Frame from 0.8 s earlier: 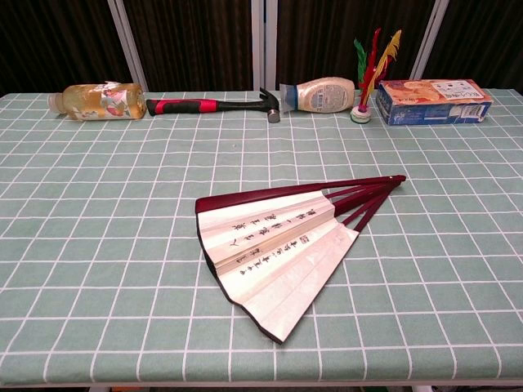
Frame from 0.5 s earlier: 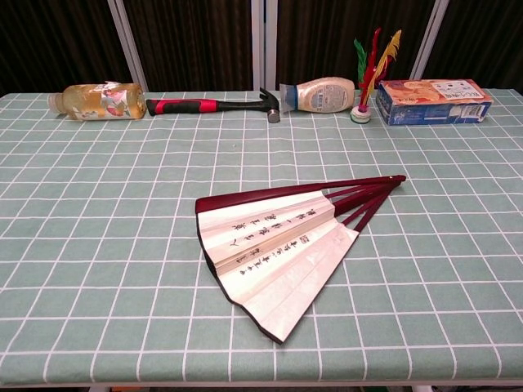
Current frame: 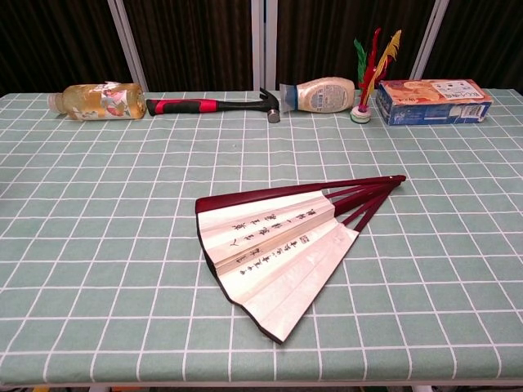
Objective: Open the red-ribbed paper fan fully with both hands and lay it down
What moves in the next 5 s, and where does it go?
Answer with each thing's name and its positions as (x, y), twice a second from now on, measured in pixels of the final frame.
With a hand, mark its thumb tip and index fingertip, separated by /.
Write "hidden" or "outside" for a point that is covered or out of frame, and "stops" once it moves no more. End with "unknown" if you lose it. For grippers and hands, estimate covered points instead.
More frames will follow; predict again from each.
red-ribbed paper fan: (283, 243) (283, 243) (283, 243) (283, 243) (283, 243) (281, 246) (272, 245) (251, 234) (217, 199) (183, 129) (154, 57)
left robot hand: outside (78, 128)/(99, 83) (208, 164)/(225, 139) (253, 180)/(266, 160) (282, 187)/(292, 172) (283, 198)/(291, 185) (278, 201)/(285, 188) (268, 185)/(274, 173) (256, 152)/(261, 140) (203, 79)/(200, 57) outside

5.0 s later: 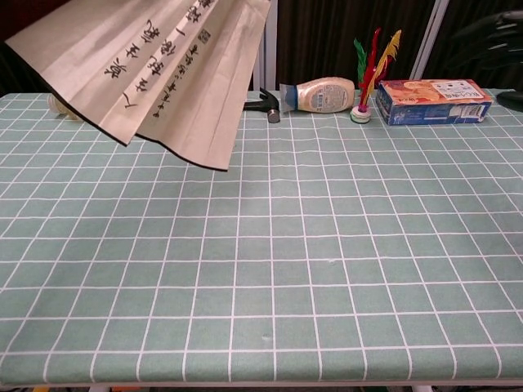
red-ribbed paper fan: (154, 57) (163, 34) (196, 33) (202, 22) (209, 22) (225, 34) (244, 45) (255, 56) (257, 64) (257, 100) (261, 143)
left robot hand: outside outside outside outside outside (147, 5)/(139, 0) (136, 33)/(123, 18) (130, 73)/(124, 49) (125, 99)/(124, 75) (122, 142)/(122, 127) (118, 191)/(162, 128)
right robot hand: (497, 98)/(448, 65) (368, 61)/(332, 53) (316, 55)/(301, 49) (302, 30)/(295, 37) (310, 17)/(309, 26) (347, 14)/(349, 15) (393, 5)/(397, 4) (424, 8)/(425, 3) (430, 11)/(425, 5) (421, 57)/(404, 46) (432, 97)/(415, 85)

